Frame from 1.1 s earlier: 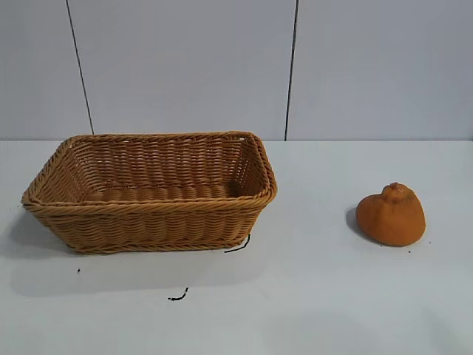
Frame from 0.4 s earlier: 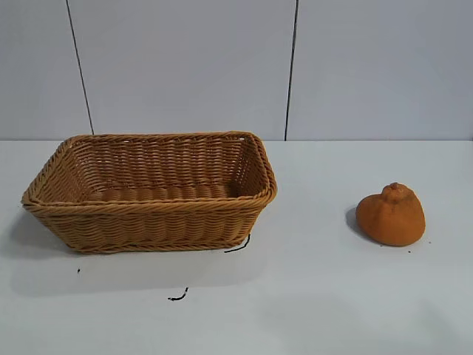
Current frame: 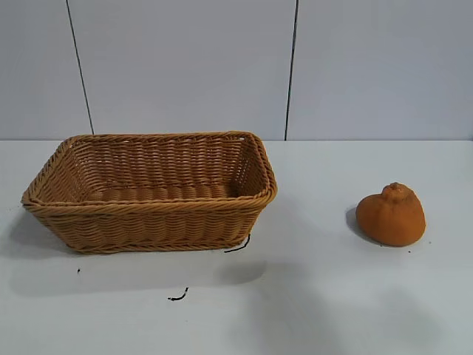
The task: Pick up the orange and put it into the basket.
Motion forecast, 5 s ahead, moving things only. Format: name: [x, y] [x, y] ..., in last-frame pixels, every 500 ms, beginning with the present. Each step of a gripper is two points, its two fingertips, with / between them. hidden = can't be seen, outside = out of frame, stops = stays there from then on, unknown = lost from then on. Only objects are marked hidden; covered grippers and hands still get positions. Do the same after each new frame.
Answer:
orange with knobby top: [391, 215] [391, 215] [391, 215] [398, 182] [404, 149] [411, 115] [347, 70] [236, 105] [183, 174] [186, 186] [186, 186]
black two-finger gripper: outside [438, 89]/[472, 92] [381, 160]/[452, 164] [387, 149]/[443, 149] [394, 138]/[434, 134] [401, 127]/[425, 119] [337, 84]/[360, 77] [229, 120]/[248, 111] [172, 170]/[198, 159] [171, 112]/[236, 104] [302, 90]/[363, 86]

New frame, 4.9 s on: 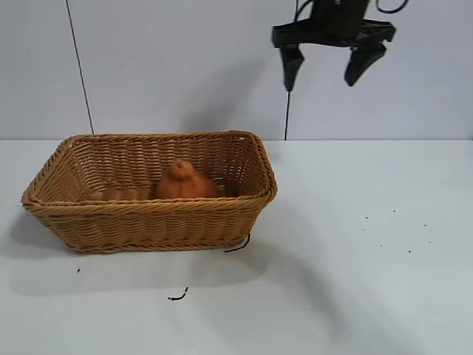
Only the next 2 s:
black two-finger gripper: [289, 91]/[350, 86] [360, 86]/[425, 87] [386, 92]/[460, 91] outside outside

